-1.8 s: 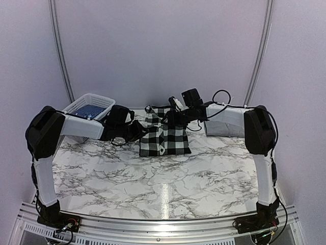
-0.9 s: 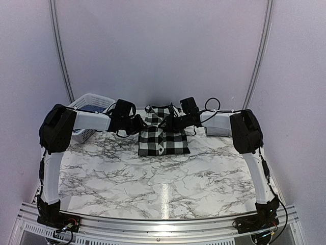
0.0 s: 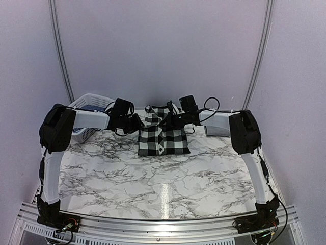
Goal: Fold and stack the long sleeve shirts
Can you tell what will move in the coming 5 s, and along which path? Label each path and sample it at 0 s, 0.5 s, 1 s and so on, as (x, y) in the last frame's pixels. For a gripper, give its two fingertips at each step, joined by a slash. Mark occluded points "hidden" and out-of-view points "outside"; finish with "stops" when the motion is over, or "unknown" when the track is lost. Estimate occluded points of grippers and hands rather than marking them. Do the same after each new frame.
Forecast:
robot's left gripper: (140, 127)/(143, 125) (145, 129)/(147, 127) (141, 121)/(145, 119) (139, 135)/(142, 133) (137, 147)/(141, 144) (138, 150)/(142, 147) (139, 152)/(144, 149) (140, 154)/(144, 152) (142, 154)/(145, 152) (145, 154)/(146, 153) (142, 157)/(142, 157)
robot's right gripper: (160, 125)/(160, 125) (165, 127)/(165, 127) (172, 117)/(176, 117) (179, 129)/(181, 129) (181, 127)/(184, 128) (185, 132)/(190, 133) (189, 148)/(194, 149) (188, 149)/(192, 150) (188, 149)/(193, 150) (188, 151)/(190, 151) (188, 156)/(188, 156)

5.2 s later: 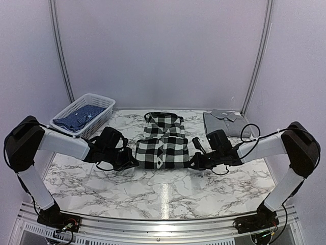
black and white plaid shirt: (163, 142) (162, 152) stops
robot's left gripper: (138, 164)/(138, 164) (133, 175)/(133, 175) (132, 175)/(132, 175) (133, 176)/(133, 176) (134, 177)/(134, 177) (135, 176)/(135, 176) stops
robot's right gripper: (187, 165)/(187, 165) (187, 178)/(191, 178) (177, 160)/(180, 160) (182, 173)/(184, 173) (177, 156)/(180, 156) (178, 151)/(180, 152) (185, 151)/(189, 152) (189, 178)/(193, 177) (189, 182)/(194, 181) (188, 183)/(191, 182) (190, 180)/(190, 180)

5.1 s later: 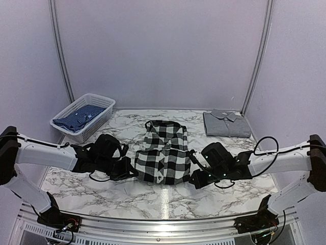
black and white plaid shirt: (164, 154) (163, 152) (164, 150) (164, 146) (163, 142) (162, 140) (162, 140) (167, 143) (174, 150) stops
robot's left gripper: (138, 174)/(138, 174) (139, 150)/(139, 150) (146, 132)/(146, 132) (143, 135)/(143, 135) (138, 124)/(144, 119) (130, 134)/(136, 129) (143, 131)/(146, 128) (144, 143)/(149, 140) (141, 157)/(146, 155) (147, 160)/(150, 159) (149, 163)/(156, 162)
robot's right gripper: (189, 181)/(189, 181) (184, 147)/(184, 147) (185, 134)/(185, 134) (188, 134)/(188, 134) (186, 127)/(192, 128) (171, 117)/(177, 118) (155, 124)/(158, 125) (155, 130)/(159, 131) (164, 136)/(169, 137) (155, 135)/(160, 135) (155, 142)/(159, 142)

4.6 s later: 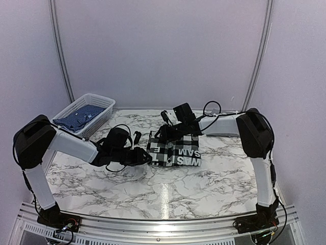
robot's left gripper: (147, 160)/(152, 159) (150, 163)/(157, 161) (155, 159)/(162, 158) (160, 160)/(163, 158) (154, 162)/(154, 162) (149, 164)/(150, 164) (152, 151)/(155, 150) (159, 152)/(162, 151) (153, 153)/(156, 151) (144, 144)/(153, 141) (145, 149)/(157, 146)
robot's right gripper: (155, 137)/(160, 138) (155, 142)/(159, 142) (155, 141)/(159, 142) (155, 142)/(160, 142) (156, 142)/(160, 143) (158, 140)/(164, 141) (169, 136)/(174, 136) (177, 148)/(182, 148) (182, 143)/(187, 144) (189, 148)/(194, 149) (194, 146)/(202, 147)

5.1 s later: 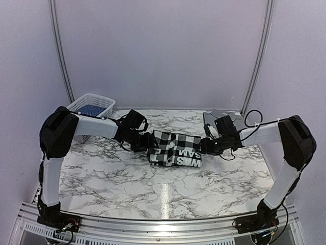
black and white plaid shirt: (174, 150) (170, 151) (166, 152) (154, 153) (142, 152) (137, 148) (128, 137) (154, 146) (170, 152) (172, 153) (175, 154)
robot's left gripper: (147, 150)/(158, 147) (152, 151)/(160, 149) (158, 152)/(159, 151) (135, 152)/(136, 152) (125, 151)/(125, 151) (121, 145)/(121, 145) (136, 119)/(136, 118) (183, 144)/(196, 141) (154, 121)/(169, 116) (135, 154)/(147, 151) (139, 151)/(150, 147)
robot's right gripper: (196, 149)/(204, 150) (195, 152)/(202, 153) (193, 152)/(199, 153) (177, 159)/(185, 159) (167, 152)/(171, 152) (158, 152)/(160, 152) (132, 158)/(138, 158) (192, 146)/(201, 148) (189, 145)/(199, 146) (196, 164)/(199, 164) (195, 149)/(205, 151)

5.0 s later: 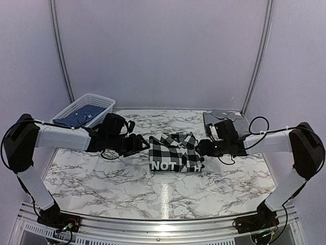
black and white plaid shirt: (175, 154) (171, 154) (165, 157) (165, 157) (165, 157) (165, 157) (165, 157) (165, 155) (165, 154) stops
robot's left gripper: (139, 151)/(150, 147) (150, 154)/(153, 153) (137, 157)/(145, 154) (148, 127)/(157, 125) (152, 140)/(160, 140) (154, 137)/(161, 137) (152, 141)/(159, 141) (157, 135)/(157, 135) (160, 129)/(161, 129) (155, 133)/(156, 133) (160, 132)/(160, 132)
robot's right gripper: (195, 149)/(205, 151) (187, 156)/(192, 157) (188, 152)/(197, 153) (181, 134)/(189, 135) (181, 138)/(187, 138) (183, 138)/(184, 138) (182, 136)/(182, 136) (184, 131)/(184, 131) (190, 129)/(190, 129) (186, 132)/(193, 132) (191, 140)/(193, 141)

